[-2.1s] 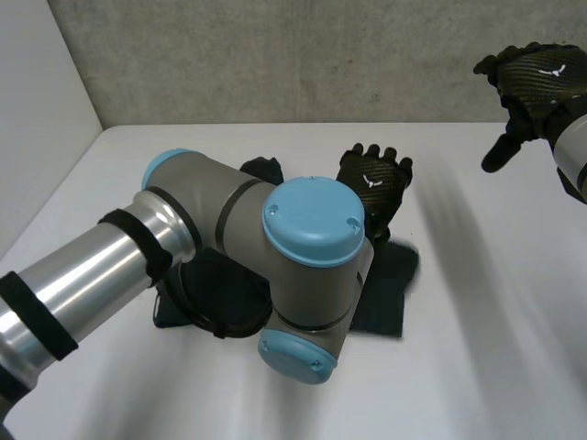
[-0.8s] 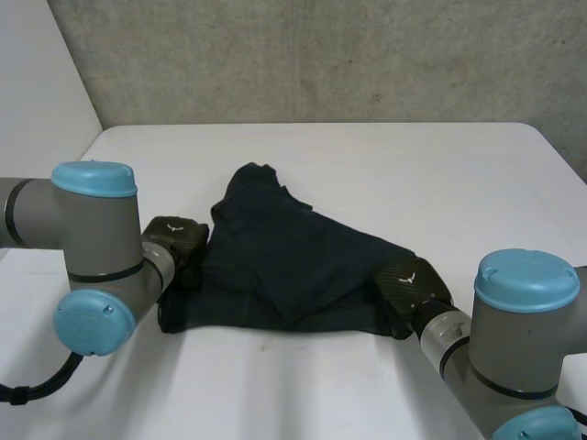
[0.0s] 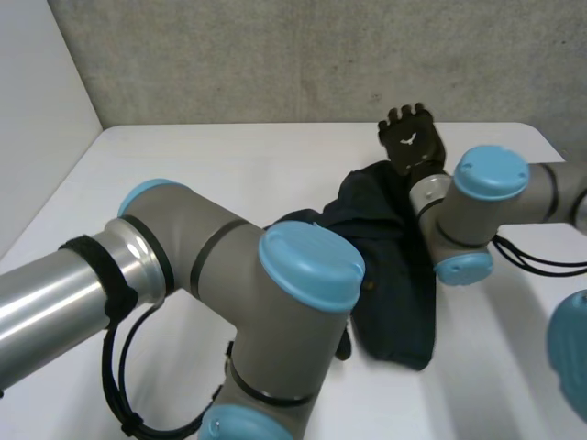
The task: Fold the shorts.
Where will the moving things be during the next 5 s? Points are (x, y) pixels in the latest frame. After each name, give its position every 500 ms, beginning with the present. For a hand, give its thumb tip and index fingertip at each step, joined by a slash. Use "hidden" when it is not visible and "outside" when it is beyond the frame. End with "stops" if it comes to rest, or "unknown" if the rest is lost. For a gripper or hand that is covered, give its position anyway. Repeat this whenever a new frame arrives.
dark shorts: (344, 264) (336, 262) (329, 250) (320, 242) (308, 253) (300, 277) (299, 290) (298, 280) (294, 272) (289, 271) (285, 269)
left robot hand: (344, 355)/(345, 278) (207, 259)/(227, 205) (200, 239)/(215, 198) (190, 216)/(202, 186) (166, 188)/(182, 157) (188, 211)/(201, 159) (237, 266)/(255, 214) (244, 238)/(260, 205) (222, 243)/(237, 207) (201, 307)/(220, 256) (182, 356)/(204, 294)
right robot hand: (400, 200)/(382, 126) (437, 286)/(415, 205) (435, 274)/(418, 214) (434, 248)/(419, 205) (437, 166)/(419, 127) (411, 175)/(394, 112) (406, 244)/(390, 165) (413, 278)/(397, 219) (418, 302)/(397, 251) (427, 334)/(397, 277) (436, 353)/(399, 294)

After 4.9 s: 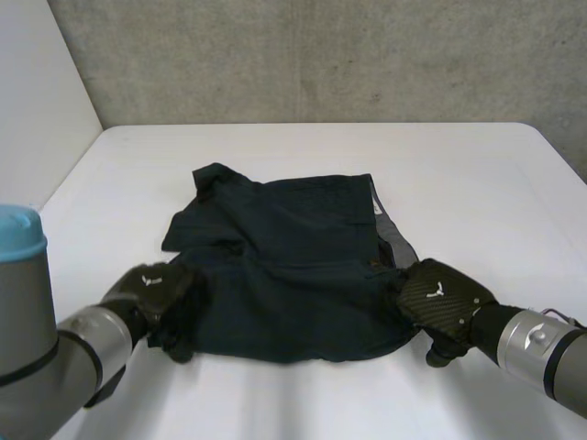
dark shorts: (284, 269) (287, 265) (288, 265) (288, 268) (286, 253) (285, 242) (287, 242) (286, 236) (276, 208) (286, 236) (269, 66)
left robot hand: (183, 357)/(205, 295) (178, 350)/(197, 292) (176, 340)/(198, 288) (187, 346)/(211, 301) (167, 304)/(190, 267) (174, 261)/(189, 226) (185, 327)/(202, 281) (181, 281)/(197, 241) (156, 212)/(173, 177) (166, 247)/(183, 213) (146, 64)/(164, 37)
right robot hand: (435, 360)/(398, 297) (443, 325)/(405, 281) (439, 314)/(400, 276) (436, 316)/(398, 277) (447, 303)/(407, 260) (390, 263)/(372, 227) (386, 258)/(371, 222) (389, 241)/(373, 204) (418, 182)/(396, 144) (406, 206)/(383, 169) (419, 61)/(403, 29)

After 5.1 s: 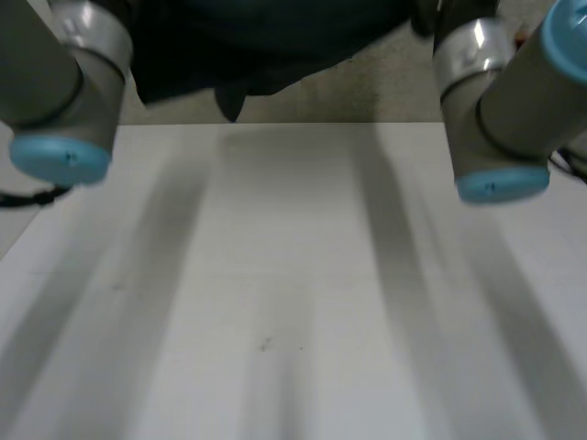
dark shorts: (266, 32) (284, 222) (283, 238) (284, 236) (285, 233) (285, 245) (285, 277) (284, 282) (282, 260) (282, 258) (277, 258)
left robot hand: (142, 27)/(160, 2) (195, 281)/(213, 247) (174, 349)/(199, 277) (180, 327)/(202, 271) (185, 304)/(204, 264) (187, 296)/(204, 266) (184, 310)/(202, 279) (189, 286)/(205, 251) (197, 230)/(213, 187) (195, 213)/(216, 160) (192, 237)/(205, 181)
right robot hand: (422, 32)/(407, 1) (393, 282)/(367, 241) (403, 306)/(375, 258) (403, 308)/(375, 259) (403, 309)/(375, 260) (405, 302)/(378, 256) (410, 282)/(385, 247) (398, 252)/(377, 220) (378, 221)/(357, 179) (383, 206)/(356, 153) (411, 302)/(386, 247)

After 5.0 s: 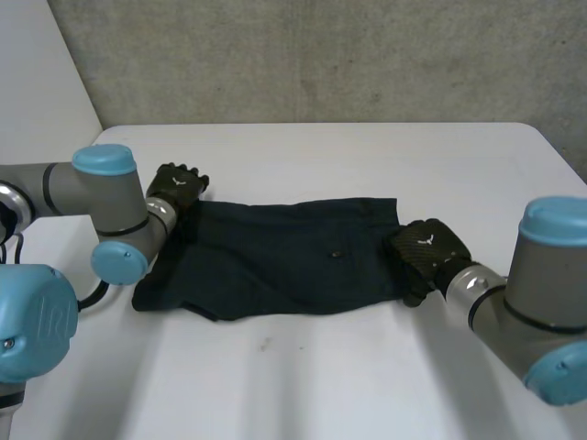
dark shorts: (277, 258) (280, 258) (297, 262) (303, 279) stops
left robot hand: (192, 237)/(205, 181) (198, 236)/(225, 175) (199, 238)/(220, 165) (213, 242)/(230, 164) (258, 273)/(277, 201) (241, 270)/(261, 195) (263, 269)/(283, 210) (232, 303)/(256, 247) (224, 313)/(248, 260) (251, 288)/(269, 237) (253, 287)/(269, 239)
right robot hand: (411, 302)/(386, 247) (426, 284)/(401, 242) (325, 291)/(321, 235) (244, 301)/(238, 245) (346, 276)/(314, 201) (357, 275)/(319, 184) (383, 261)/(351, 177) (348, 278)/(325, 201) (340, 287)/(319, 214) (372, 286)/(344, 209) (379, 274)/(345, 197)

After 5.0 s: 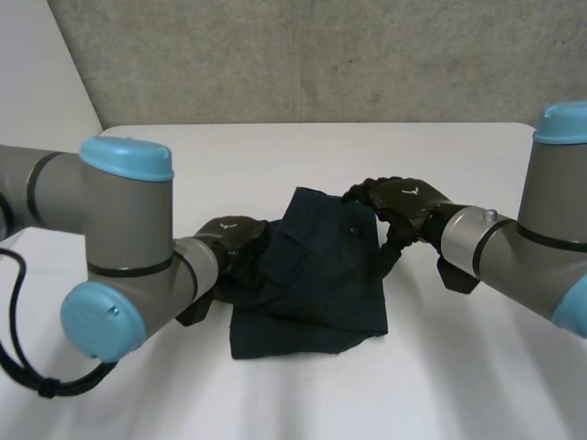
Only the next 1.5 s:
dark shorts: (306, 278) (298, 287) (294, 292) (294, 292)
left robot hand: (253, 287)/(269, 239) (223, 335)/(244, 285) (228, 337)/(244, 281) (249, 308)/(255, 245)
right robot hand: (379, 274)/(345, 197) (333, 298)/(303, 227) (321, 310)/(296, 235) (338, 302)/(313, 223)

